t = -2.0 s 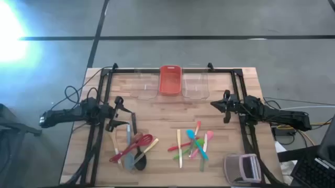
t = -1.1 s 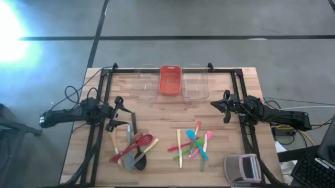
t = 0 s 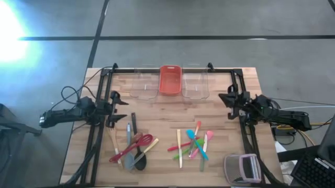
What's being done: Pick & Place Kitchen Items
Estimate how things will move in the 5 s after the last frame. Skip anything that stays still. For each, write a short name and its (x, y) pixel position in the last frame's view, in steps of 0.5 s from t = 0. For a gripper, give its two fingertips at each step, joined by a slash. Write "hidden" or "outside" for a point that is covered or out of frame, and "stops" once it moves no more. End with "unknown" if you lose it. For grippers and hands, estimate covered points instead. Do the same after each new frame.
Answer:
robot's left gripper: (129, 105)/(127, 115) (120, 100)/(118, 111) (119, 91)/(120, 101) (120, 92)/(119, 101) (122, 92)/(120, 101) (126, 95)/(125, 104) (124, 93)/(124, 103) (124, 92)/(125, 101) (125, 92)/(125, 102) stops
robot's right gripper: (219, 94)/(219, 94) (223, 94)/(223, 94) (209, 98)/(209, 98) (195, 111)/(195, 111) (204, 119)/(204, 119) (203, 117)/(204, 116) (201, 120)/(206, 119) (195, 125)/(199, 125) (188, 134)/(192, 133) (190, 133)/(195, 133) (193, 132)/(198, 133)

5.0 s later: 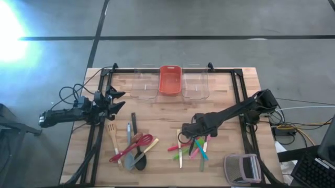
orange-handled knife: (195, 138) (195, 138) (195, 138) (195, 138) (195, 138) (196, 138) (198, 140) (198, 140) (197, 140) (195, 140) (188, 124)
robot's right gripper: (193, 132)/(198, 133) (192, 132)/(196, 132) (192, 132)/(196, 132) (192, 132)/(197, 132) (195, 132)/(199, 133) (196, 135)/(200, 135) (198, 135)/(198, 135) (197, 135)/(198, 135) (197, 134)/(197, 134) (192, 129)/(192, 129) (185, 116)/(186, 116)

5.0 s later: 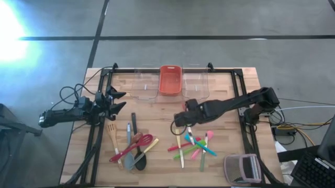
orange-handled knife: (188, 124) (179, 101) (173, 75) (170, 71) (168, 70) (169, 72) (171, 74) (170, 76) stops
robot's right gripper: (185, 116)/(186, 116) (176, 95)/(177, 95) (171, 68)/(171, 68) (170, 63)/(170, 63) (165, 66)/(166, 66) (167, 68)/(168, 67) (169, 71)/(170, 71) (169, 72)/(171, 71) (168, 71)/(172, 70) (175, 65)/(178, 63) (188, 80)/(190, 79)

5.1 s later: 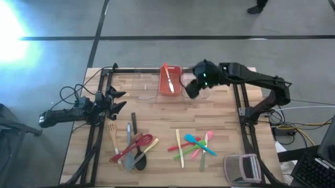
robot's right gripper: (189, 86)/(191, 84) (189, 115)/(191, 113) (194, 140)/(196, 138) (187, 151)/(190, 149) (182, 151)/(185, 149) (177, 151)/(182, 149) (177, 151)/(183, 149) (179, 150)/(184, 148) (179, 150)/(183, 148) (182, 151)/(183, 150) (182, 151)/(183, 150)

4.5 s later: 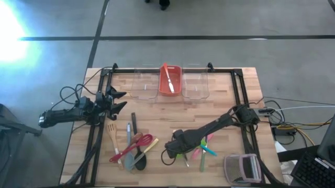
cream-handled knife: (181, 148) (181, 147) (181, 146) (182, 145) (177, 120) (175, 99) (173, 78) (171, 69) (169, 74) (169, 76) (170, 77)
robot's right gripper: (182, 151)/(183, 150) (182, 151)/(183, 150) (184, 150)/(185, 149) (181, 146)/(183, 145) (177, 121)/(179, 120) (174, 95)/(176, 94) (169, 74)/(170, 74) (168, 71)/(170, 71) (167, 75)/(168, 75) (168, 78)/(169, 78) (167, 78)/(170, 77)

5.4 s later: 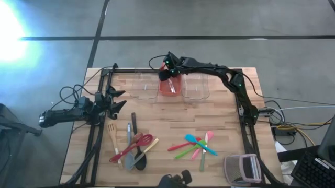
robot's right gripper: (165, 76)/(169, 74) (173, 76)/(175, 75) (182, 90)/(184, 88) (196, 115)/(198, 113) (205, 138)/(206, 138) (206, 143)/(208, 142) (201, 153)/(203, 152) (198, 157)/(203, 157) (200, 154)/(206, 155) (201, 153)/(207, 153) (203, 155)/(207, 155)

